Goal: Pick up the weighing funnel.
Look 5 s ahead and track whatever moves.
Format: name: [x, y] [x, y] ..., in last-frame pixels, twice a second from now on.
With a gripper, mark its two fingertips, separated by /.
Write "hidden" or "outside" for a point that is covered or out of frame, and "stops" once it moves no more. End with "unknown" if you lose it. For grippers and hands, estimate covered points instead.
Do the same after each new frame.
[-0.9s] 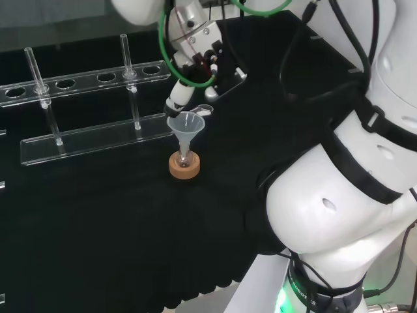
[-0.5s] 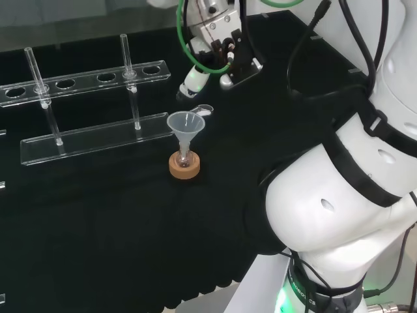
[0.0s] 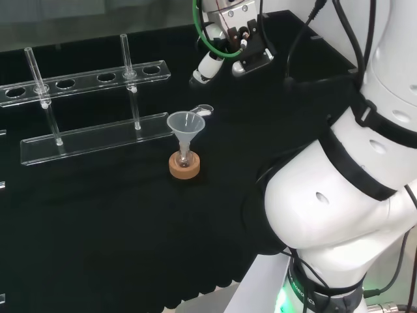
robot gripper: [194, 84]/[199, 48] [208, 87]/[212, 52] [215, 93]/[216, 61] [200, 110]/[199, 79] [199, 115]/[195, 87] [199, 117]/[196, 91] [200, 119]/[197, 96] [201, 119]/[198, 100] [200, 120]/[198, 104] [201, 120]/[199, 106] [202, 119]/[200, 107]

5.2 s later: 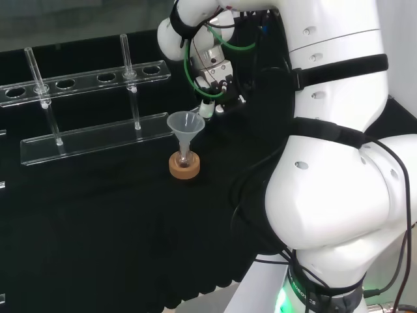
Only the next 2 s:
small clear glass weighing funnel with white powder: [200, 110] [200, 111] [199, 112] [199, 108] [202, 96]
robot gripper: [202, 119]/[200, 108] [203, 119]/[201, 109] [203, 118]/[201, 110] [204, 114]/[202, 106] [208, 104]/[207, 95]

